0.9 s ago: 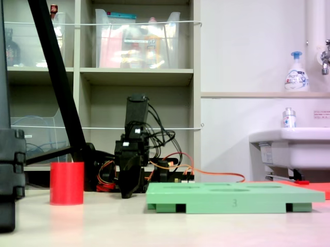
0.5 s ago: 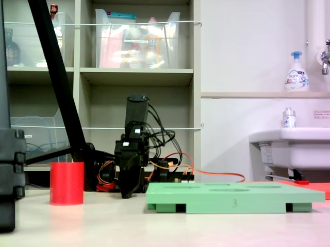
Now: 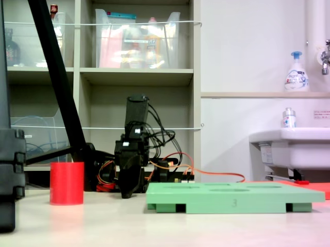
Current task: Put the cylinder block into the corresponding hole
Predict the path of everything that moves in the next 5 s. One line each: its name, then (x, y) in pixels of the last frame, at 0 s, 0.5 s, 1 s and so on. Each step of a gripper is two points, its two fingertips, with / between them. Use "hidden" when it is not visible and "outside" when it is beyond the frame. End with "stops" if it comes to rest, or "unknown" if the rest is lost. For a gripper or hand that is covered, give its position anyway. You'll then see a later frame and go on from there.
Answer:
red cylinder block: (67, 183) (67, 183) (67, 183) (67, 183) (67, 183) (68, 183) (72, 171) (116, 128) (195, 118) (249, 145) (262, 161)
gripper: (135, 220)/(133, 205) (103, 187)/(122, 162) (86, 195)/(105, 164) (77, 212)/(99, 175) (66, 218)/(92, 177) (67, 214)/(85, 186) (68, 213)/(87, 185) (104, 149)/(129, 119) (201, 151)/(223, 124) (248, 175)/(267, 148) (249, 192)/(270, 165)

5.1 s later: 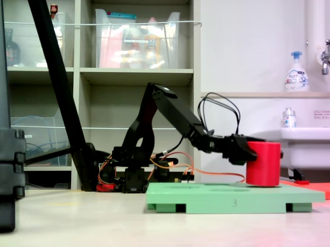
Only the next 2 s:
red cylinder block: (263, 164) (264, 170) (265, 175) (265, 179) (265, 183)
gripper: (252, 193)/(273, 165) (253, 199)/(275, 172) (249, 208)/(274, 177) (230, 142)/(250, 106) (161, 152)/(168, 121)

